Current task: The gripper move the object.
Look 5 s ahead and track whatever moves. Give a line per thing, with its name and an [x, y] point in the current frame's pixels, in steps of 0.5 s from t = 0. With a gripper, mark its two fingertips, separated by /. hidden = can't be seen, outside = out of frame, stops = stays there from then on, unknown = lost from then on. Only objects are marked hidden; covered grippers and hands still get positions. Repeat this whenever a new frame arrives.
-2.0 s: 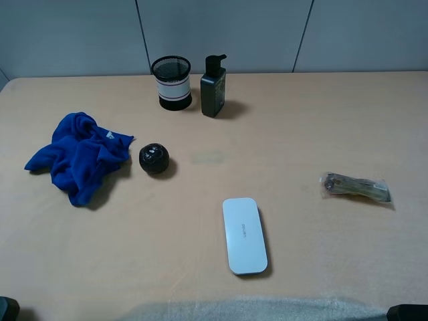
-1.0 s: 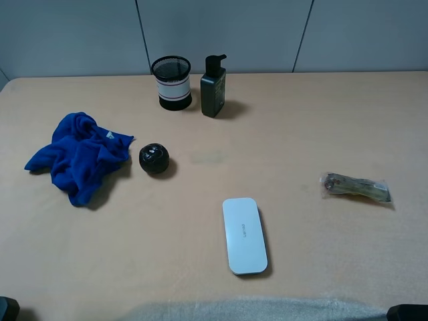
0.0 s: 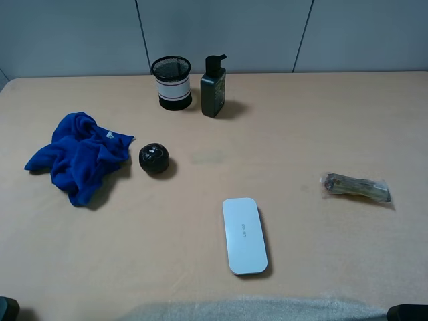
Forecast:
clear plastic-wrapped packet: [356, 187] [356, 187] [356, 187] [356, 187] [356, 187] [356, 187] [356, 187] [353, 188] [353, 188] [355, 184] [358, 173]
black gripper: outside [418, 165]/[403, 172] [390, 166]/[374, 179] [371, 168]/[358, 183] [361, 175]/[349, 194] [351, 182]/[340, 205] [346, 185]/[337, 208] [348, 183]/[344, 193] [348, 182]/[344, 191] [350, 177]/[346, 186] [354, 168]/[349, 175]

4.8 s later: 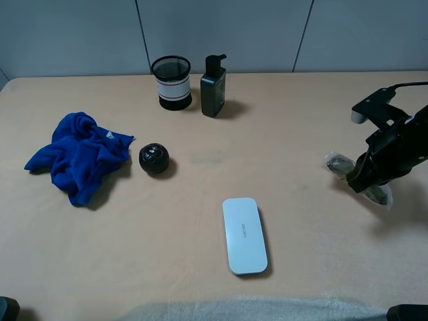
clear plastic-wrapped packet: [358, 180] [358, 164] [349, 137] [332, 107] [308, 92] [277, 83] [260, 83] [251, 87] [239, 92] [244, 103] [246, 104]
black gripper: [353, 174]/[348, 181] [354, 158]/[349, 166] [346, 134]/[341, 141] [327, 106]/[325, 112] [301, 93]/[302, 97] [269, 84]/[271, 87] [252, 83]/[256, 86] [242, 86]/[246, 88] [232, 91]/[239, 92] [237, 102]/[245, 102] [238, 103]/[248, 103]

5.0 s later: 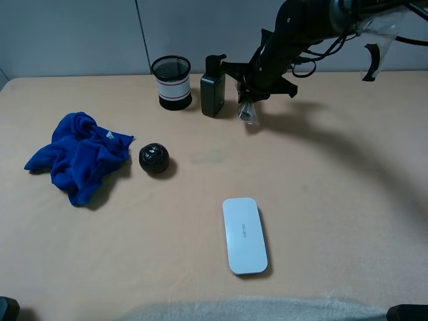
black gripper: [239, 103]/[247, 103] [226, 99]/[266, 108] [228, 102]/[270, 109] [235, 96]/[278, 101] [251, 94]/[298, 96] [273, 92]/[323, 87] [291, 65]/[348, 56] [312, 58]/[375, 46] [349, 83]/[407, 71] [381, 103]/[427, 90] outside

